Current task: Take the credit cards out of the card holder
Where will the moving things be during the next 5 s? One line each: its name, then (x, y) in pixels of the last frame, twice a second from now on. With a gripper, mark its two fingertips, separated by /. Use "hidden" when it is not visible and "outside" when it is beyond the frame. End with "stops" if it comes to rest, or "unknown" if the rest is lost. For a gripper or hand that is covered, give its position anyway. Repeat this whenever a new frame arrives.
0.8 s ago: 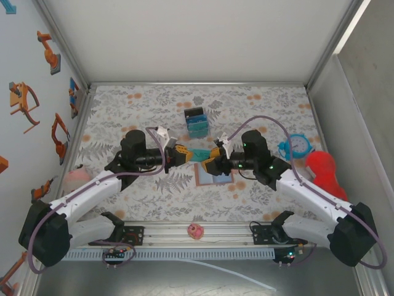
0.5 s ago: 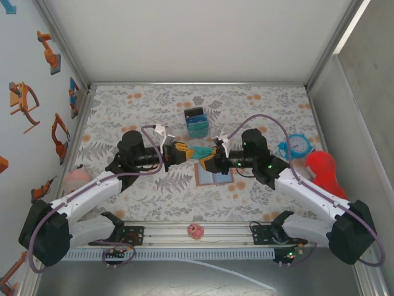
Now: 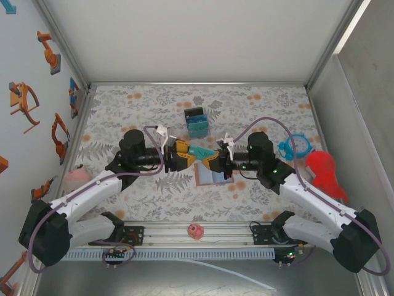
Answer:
teal credit card: (202, 153) (205, 159) (205, 162) (200, 153) (196, 139) (197, 137) (198, 134) stops
robot's left gripper: (193, 150)/(194, 160) (197, 144)/(198, 156) (202, 161)/(202, 161) (201, 157)/(201, 157) (196, 134)/(196, 134) (198, 120)/(198, 120) (200, 123)/(200, 123) (199, 124)/(200, 129) (182, 113)/(190, 128) (132, 131)/(153, 140) (102, 142)/(125, 142)
robot's right gripper: (203, 161)/(203, 161) (204, 166)/(204, 166) (205, 169)/(205, 169) (207, 167)/(211, 160) (216, 154)/(235, 142) (228, 141)/(250, 135) (232, 139)/(255, 135) (233, 139)/(256, 135) (246, 133)/(272, 133) (256, 141)/(281, 143) (264, 141)/(288, 144)

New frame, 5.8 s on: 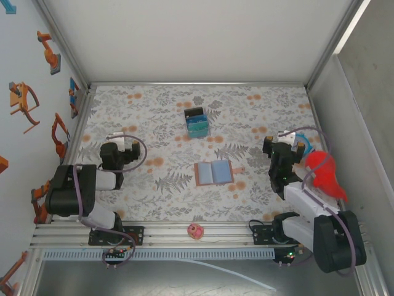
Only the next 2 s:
robot's right gripper: (273, 138)/(296, 143) (271, 138)/(293, 142) (269, 139)/(290, 142) (265, 137)/(285, 139) (265, 137)/(285, 139)

